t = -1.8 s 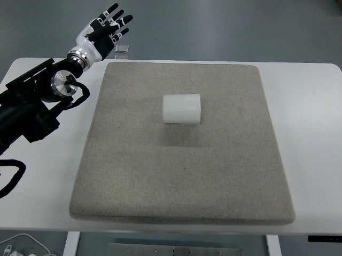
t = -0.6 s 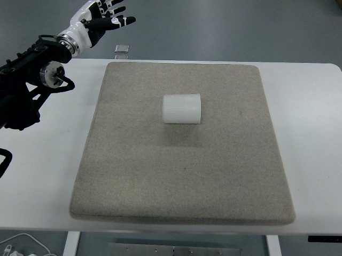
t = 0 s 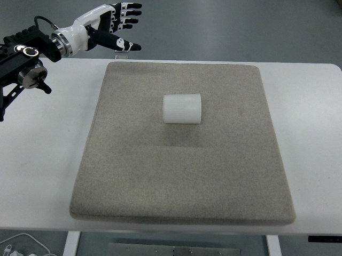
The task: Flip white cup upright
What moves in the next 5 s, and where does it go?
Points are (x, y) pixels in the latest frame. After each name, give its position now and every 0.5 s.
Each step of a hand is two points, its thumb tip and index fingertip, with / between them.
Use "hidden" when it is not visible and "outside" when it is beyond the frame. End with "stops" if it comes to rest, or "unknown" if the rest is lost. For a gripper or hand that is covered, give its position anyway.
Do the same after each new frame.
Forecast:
white mug: (182, 109) (182, 109) (182, 109) (181, 109) (182, 109) (181, 110) (179, 110) (178, 109) (180, 102) (184, 86) (188, 70)
black and white robot hand: (141, 48)/(141, 6) (152, 81)/(169, 39) (159, 99)/(185, 61) (172, 111)/(200, 77) (179, 122)/(206, 90) (179, 125)/(204, 94) (178, 125)/(202, 95) (177, 124)/(201, 94) (179, 116)/(200, 85) (184, 99)/(199, 64) (188, 82)/(198, 43)

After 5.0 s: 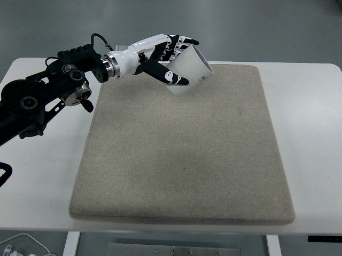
white mug: (189, 70) (182, 67) (174, 72) (165, 82) (160, 89) (163, 92) (167, 95) (168, 96) (168, 98) (167, 100) (165, 100)
black and white robot hand: (188, 82)/(199, 43) (180, 80)/(187, 36) (171, 85)/(176, 40) (163, 94)/(165, 51) (159, 101)/(160, 60) (162, 104)/(163, 63) (165, 107)/(167, 67) (166, 108)/(168, 68) (166, 109)/(168, 70) (165, 111)/(167, 72) (164, 110)/(165, 71)

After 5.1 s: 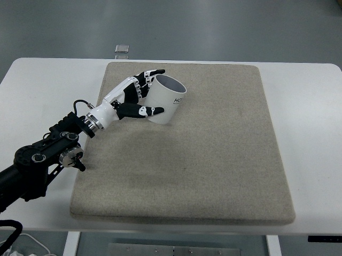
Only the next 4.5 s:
white mug: (165, 99) (165, 99) (164, 97) (164, 97) (159, 103) (155, 107) stops
black and white robot hand: (164, 110)/(164, 71) (163, 110)/(164, 71) (162, 107)/(162, 69) (162, 107)/(162, 69) (155, 100)/(154, 61) (143, 89)/(139, 48) (114, 59)/(106, 20) (100, 45)/(90, 16) (103, 46)/(93, 29) (98, 38)/(91, 30)

